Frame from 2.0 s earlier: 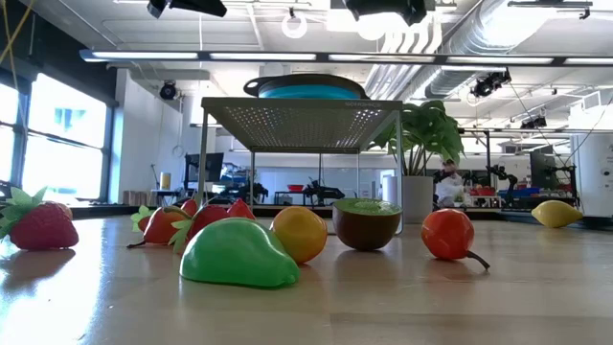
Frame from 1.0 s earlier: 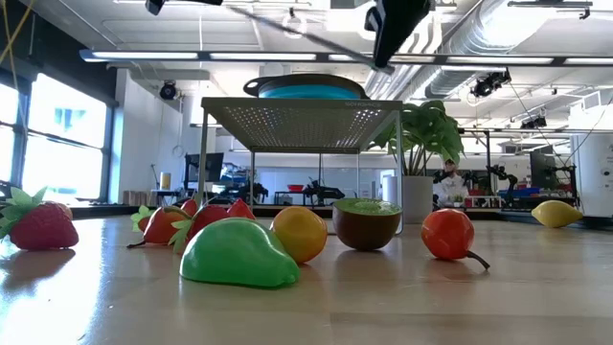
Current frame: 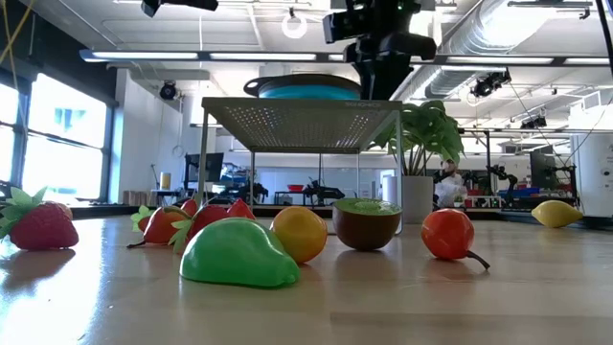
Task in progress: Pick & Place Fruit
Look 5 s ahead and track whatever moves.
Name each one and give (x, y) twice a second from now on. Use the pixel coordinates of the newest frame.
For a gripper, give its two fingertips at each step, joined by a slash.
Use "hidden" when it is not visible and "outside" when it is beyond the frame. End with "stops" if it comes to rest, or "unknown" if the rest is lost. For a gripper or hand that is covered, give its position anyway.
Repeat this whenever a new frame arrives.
robot's right gripper: (375, 116)/(370, 114) (383, 69)/(378, 72) outside/(429, 3) (475, 17)/(478, 22) (531, 91)/(531, 91) (548, 145)/(548, 145) (541, 150)/(541, 150) (523, 150)/(523, 150) (535, 161)/(535, 161) (546, 191)/(546, 191) (559, 202)/(559, 202)

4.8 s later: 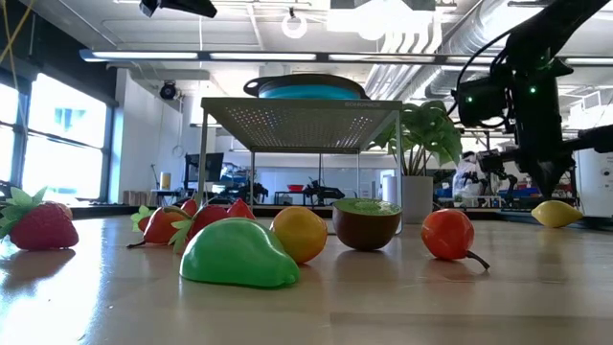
yellow lemon: (556, 214) (559, 215) (587, 217) (606, 218) (606, 217) (600, 217) (601, 217) (608, 217) (610, 217) (566, 215) (509, 214)
robot's right gripper: (548, 195)/(548, 195) (555, 212)/(555, 212) (559, 220)/(559, 220) (575, 223)/(575, 223) (580, 183)/(580, 182) (569, 187)/(596, 182) (560, 189)/(604, 180) (557, 189)/(602, 180) (559, 196)/(602, 186) (578, 221)/outside (538, 224)/(583, 212)

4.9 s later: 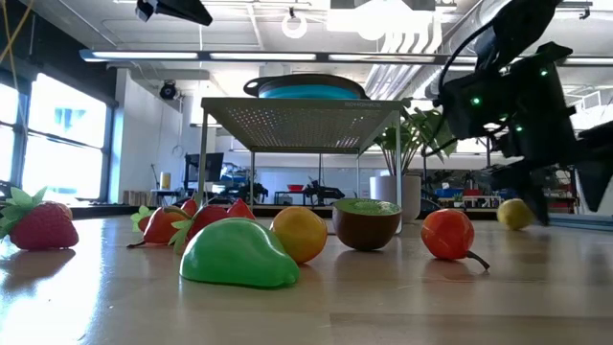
yellow lemon: (514, 214) (471, 212) (445, 212) (443, 212) (437, 211) (438, 211) (458, 212) (478, 212) (497, 212) (506, 212) (507, 212)
robot's right gripper: (548, 223)/(593, 209) (483, 218)/(524, 216) (461, 214)/(498, 214) (458, 173)/(494, 180) (432, 96)/(456, 117) (425, 85)/(440, 102) (427, 103)/(439, 114) (437, 148)/(445, 152) (455, 145)/(455, 145) (466, 170)/(466, 170) (466, 175)/(466, 175)

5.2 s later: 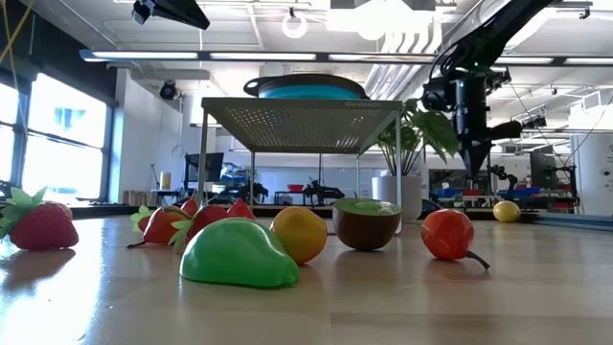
robot's right gripper: (472, 176)/(472, 176) (477, 177)/(477, 177) (472, 177)/(472, 177) (465, 173)/(465, 173) (476, 183)/(477, 183) (461, 190)/(461, 190) (459, 192)/(459, 192) (480, 192)/(480, 192) (479, 194)/(479, 194) (482, 184)/(482, 184) (490, 176)/(490, 176)

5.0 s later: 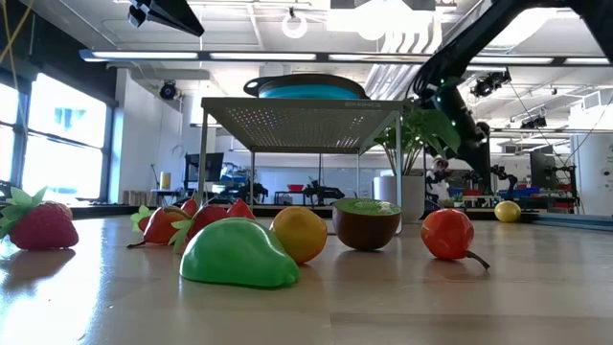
robot's left gripper: (204, 22)/(204, 21) (204, 22)/(204, 22) (204, 22)/(204, 22) (200, 27)/(200, 26) (199, 27)/(200, 27) (196, 30)/(197, 30) stops
robot's right gripper: (490, 176)/(490, 176) (490, 180)/(490, 180) (474, 172)/(474, 172) (485, 174)/(485, 174) (435, 179)/(435, 179) (426, 187)/(426, 187) (454, 193)/(454, 193) (473, 178)/(473, 178) (481, 190)/(481, 190) (500, 195)/(500, 195) (498, 191)/(498, 191)

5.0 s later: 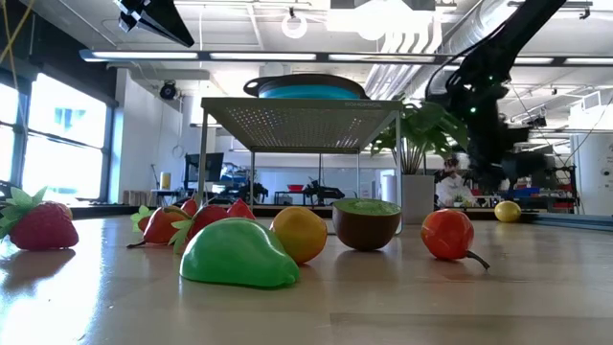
robot's left gripper: (193, 33)/(194, 33) (193, 34)/(193, 33) (192, 34)/(193, 34) (187, 39)/(188, 38) (187, 39)/(188, 38) (173, 27)/(173, 27) (158, 20)/(158, 20) stops
robot's right gripper: (498, 191)/(498, 191) (497, 199)/(497, 199) (514, 208)/(514, 208) (507, 198)/(507, 198) (468, 199)/(468, 199) (431, 198)/(431, 198) (427, 178)/(427, 178) (413, 174)/(413, 174) (394, 165)/(394, 165) (399, 156)/(399, 156) (417, 130)/(417, 130)

